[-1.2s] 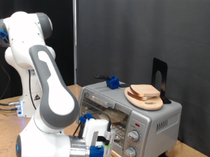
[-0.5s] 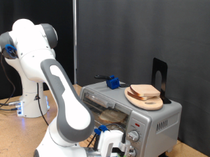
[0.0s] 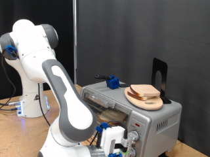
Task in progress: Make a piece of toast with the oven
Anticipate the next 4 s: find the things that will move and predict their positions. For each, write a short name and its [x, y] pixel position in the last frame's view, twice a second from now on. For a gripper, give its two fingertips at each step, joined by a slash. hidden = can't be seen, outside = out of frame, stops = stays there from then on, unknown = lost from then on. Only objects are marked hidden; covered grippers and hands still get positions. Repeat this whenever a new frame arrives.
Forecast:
gripper: outside/[133, 146] outside/[134, 146] outside/[133, 147] [129, 155]/[130, 152] stops

